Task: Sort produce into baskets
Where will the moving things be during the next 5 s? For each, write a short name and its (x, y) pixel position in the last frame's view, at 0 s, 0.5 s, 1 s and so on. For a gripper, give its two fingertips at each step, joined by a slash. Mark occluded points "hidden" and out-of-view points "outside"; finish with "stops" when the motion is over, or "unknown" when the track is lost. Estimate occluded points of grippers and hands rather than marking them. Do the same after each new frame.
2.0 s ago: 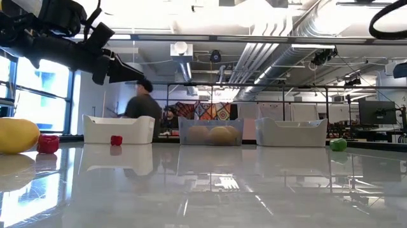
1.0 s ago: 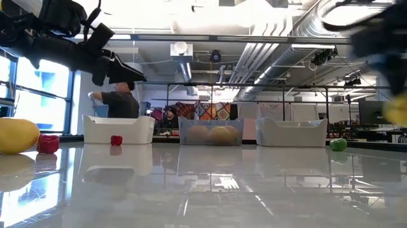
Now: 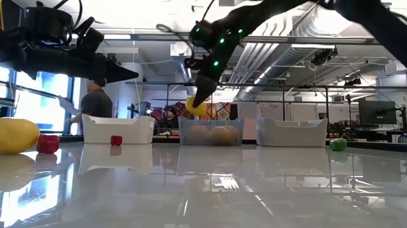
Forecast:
yellow lemon: (196, 106) (199, 122) (206, 127) (214, 130) (219, 132) (219, 134) (218, 135) stops
robot's left gripper: (138, 75)/(139, 76) (137, 76)/(139, 76) (137, 76)/(139, 76) (137, 76)/(139, 76) (137, 78)/(138, 78) (137, 78)/(138, 79) (137, 78)/(138, 79) (137, 81)/(138, 82) (137, 82)/(138, 83) (143, 79)/(143, 79) (117, 54)/(115, 54)
robot's right gripper: (195, 105)/(196, 103) (196, 123)/(198, 120) (203, 128)/(204, 126) (213, 131)/(214, 128) (218, 132)/(218, 129) (217, 131)/(217, 126) (220, 132)/(224, 128) (226, 117)/(229, 115) (233, 101)/(234, 101) (241, 103)/(241, 103) (240, 102)/(240, 102)

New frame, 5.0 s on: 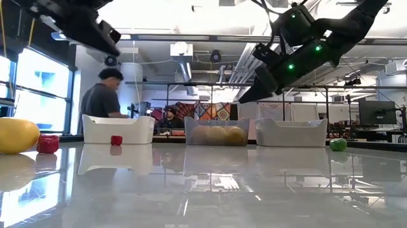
red bell pepper: (48, 144) (48, 144) (48, 144) (54, 144) (91, 126) (132, 103) (129, 108) (130, 120) hidden hidden hidden
robot's left gripper: (117, 54)/(115, 54) (79, 111)/(60, 110) (59, 136)/(34, 135) (60, 144)/(39, 146) (93, 131)/(89, 131) (131, 102)/(132, 102) (126, 112)/(127, 112) (128, 113)/(132, 113) (147, 86)/(151, 84) (156, 62)/(159, 56) (157, 54)/(159, 47)
robot's right gripper: (240, 102)/(240, 102) (240, 102)/(240, 102) (241, 105)/(241, 105) (241, 105)/(241, 105) (242, 106)/(242, 106) (242, 106)/(242, 106) (242, 106)/(242, 106) (243, 107)/(243, 107) (244, 112)/(244, 112) (288, 128)/(289, 128) (328, 140)/(340, 134)

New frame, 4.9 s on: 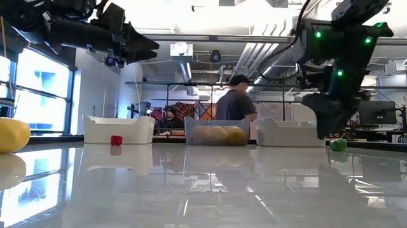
green bell pepper: (338, 145) (338, 145) (338, 145) (338, 145) (314, 132) (287, 123) hidden hidden hidden hidden hidden
robot's left gripper: (157, 54)/(159, 47) (157, 55)/(159, 48) (157, 56)/(159, 50) (156, 55)/(158, 49) (155, 54)/(156, 48) (154, 56)/(156, 49) (155, 57)/(155, 50) (135, 49)/(131, 42) (63, 62)/(62, 61) (26, 107)/outside (27, 124)/outside
robot's right gripper: (321, 139)/(331, 134) (330, 140)/(343, 134) (331, 147)/(340, 141) (333, 150)/(339, 144) (297, 119)/(301, 115) (283, 126)/(288, 125) (271, 120)/(283, 118) (267, 106)/(267, 105) (251, 90)/(251, 90) stops

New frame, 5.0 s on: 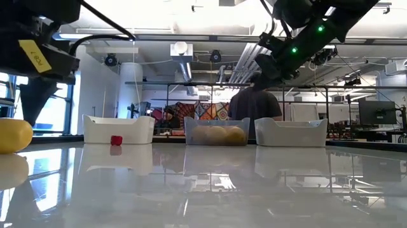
yellow lemon: (10, 136) (71, 118) (132, 100) (183, 88) (190, 102) (197, 116) (199, 127) (199, 134) stops
robot's left gripper: (27, 124)/outside (28, 126)/(1, 128) (126, 92)/(116, 93) (185, 86)/(181, 89) (199, 109)/(193, 112) (197, 116)/(191, 119) (200, 114)/(193, 119) (197, 112)/(191, 117) (202, 90)/(202, 90) (175, 76)/(175, 76) (131, 102)/(131, 102)

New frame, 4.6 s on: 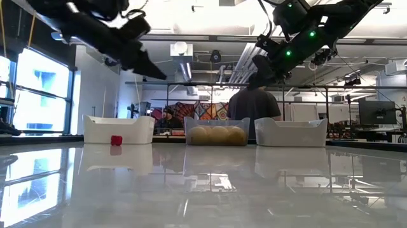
red bell pepper: (116, 141) (116, 141) (116, 141) (120, 141) (123, 141) (123, 141) (123, 141) (124, 137) (127, 123) (117, 105) hidden
robot's left gripper: (167, 78)/(167, 78) (124, 107)/(125, 108) (111, 125)/(119, 128) (112, 136)/(120, 141) (120, 130)/(120, 130) (121, 117)/(122, 118) (126, 128)/(125, 134) (123, 137)/(121, 143) (132, 115)/(132, 115) (121, 105)/(121, 106) (123, 110)/(128, 114)

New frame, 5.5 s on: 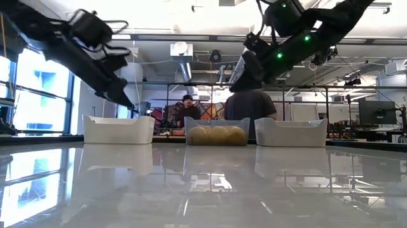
green bell pepper: hidden hidden hidden hidden hidden (43, 137) (205, 104) (266, 117) hidden hidden hidden
robot's left gripper: (130, 105)/(131, 106) (136, 88)/(136, 88) (139, 77)/(139, 77) (139, 79)/(139, 79) (139, 79)/(139, 79) (138, 81)/(138, 81) (136, 82)/(136, 82) (137, 77)/(137, 78) (137, 76)/(137, 76) (140, 76)/(140, 76) (143, 70)/(143, 70)
robot's right gripper: (230, 91)/(230, 91) (195, 79)/(195, 79) (113, 97)/(113, 97) outside outside (34, 127)/(52, 127) (204, 101)/(208, 99) (267, 119)/(273, 118) (273, 126)/(284, 126) (262, 107)/(267, 106) (245, 108)/(245, 108)

